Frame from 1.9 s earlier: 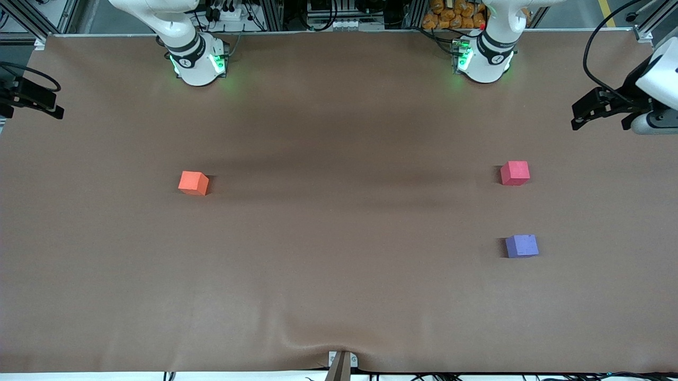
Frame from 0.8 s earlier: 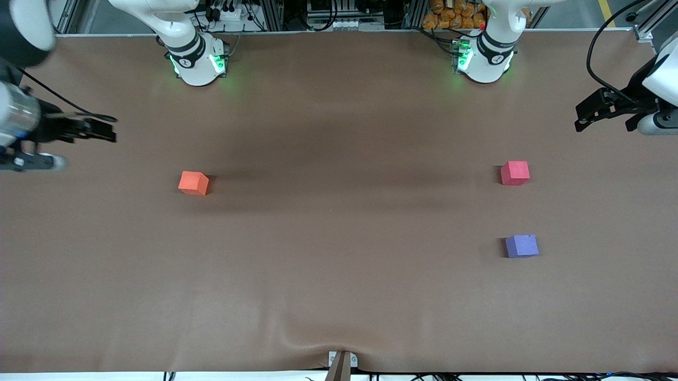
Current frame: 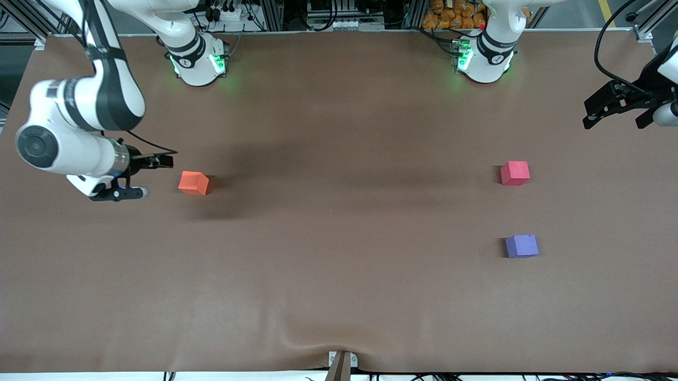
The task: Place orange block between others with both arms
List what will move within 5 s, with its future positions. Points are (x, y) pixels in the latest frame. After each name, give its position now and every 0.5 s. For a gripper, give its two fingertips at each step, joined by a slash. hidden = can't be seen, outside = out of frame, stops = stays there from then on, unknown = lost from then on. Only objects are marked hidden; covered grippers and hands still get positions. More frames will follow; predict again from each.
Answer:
orange block: (194, 183) (194, 183) (194, 183) (195, 183) (196, 183) (225, 191) (276, 200) (320, 204) (333, 204) stops
robot's left gripper: (587, 125)/(635, 124) (587, 125)/(636, 124) (586, 127)/(635, 126) (585, 128)/(634, 127) (589, 128)/(637, 127) (589, 131)/(636, 129) (589, 131)/(636, 129) (592, 131)/(640, 129) (592, 132)/(639, 130) (592, 134)/(638, 131) (563, 143)/(606, 143)
robot's right gripper: (139, 167)/(170, 165) (163, 177)/(191, 176) (173, 182)/(199, 182) (179, 182)/(203, 183) (187, 181)/(202, 182) (210, 188)/(226, 190) (271, 200)/(288, 201) (315, 201)/(331, 200) (323, 203)/(340, 201) (323, 205)/(349, 202) (309, 209)/(337, 207)

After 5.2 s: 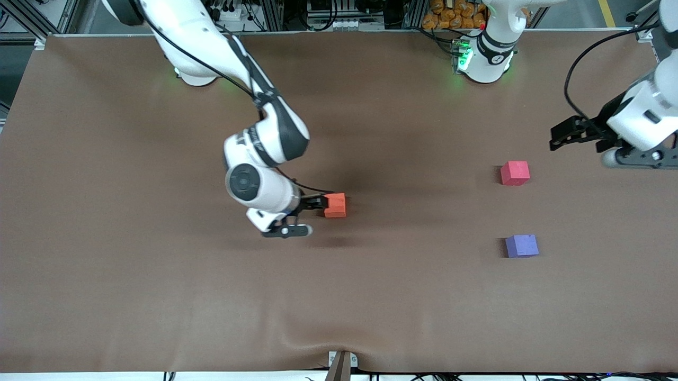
orange block: (335, 205) (335, 205) (335, 205) (335, 205) (335, 205) (335, 205) (335, 205) (342, 210) (359, 220) (425, 222) (497, 217)
robot's left gripper: (552, 147)/(594, 148) (496, 168)/(537, 174) (406, 191)/(441, 197) (345, 205)/(377, 209) (324, 203)/(353, 201) (322, 203)/(350, 200) (320, 203)/(347, 201) (325, 203)/(342, 202) (351, 222)/(368, 220) (423, 220)/(442, 221) (497, 213)/(516, 214)
robot's right gripper: (293, 208)/(322, 206) (220, 205)/(252, 206) (147, 189)/(181, 189) (96, 167)/(131, 168) (66, 148)/(106, 148) (56, 137)/(96, 137) (41, 131)/(85, 130) stops

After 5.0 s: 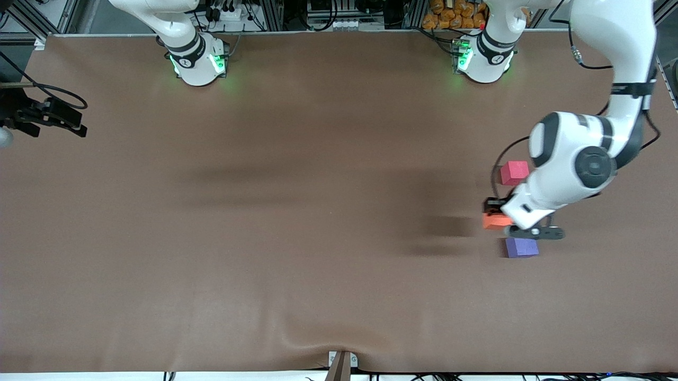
orange block: (497, 217) (505, 214) (513, 212) (519, 210) stops
robot's left gripper: (492, 213)/(510, 214) (519, 209)/(536, 210) (515, 208)/(531, 208) (513, 207)/(529, 208) (512, 207)/(528, 208) (511, 207)/(527, 208) (508, 210)/(535, 212) (550, 211)/(582, 211) (597, 167)/(637, 167) (606, 135)/(650, 135) (602, 125)/(645, 126)

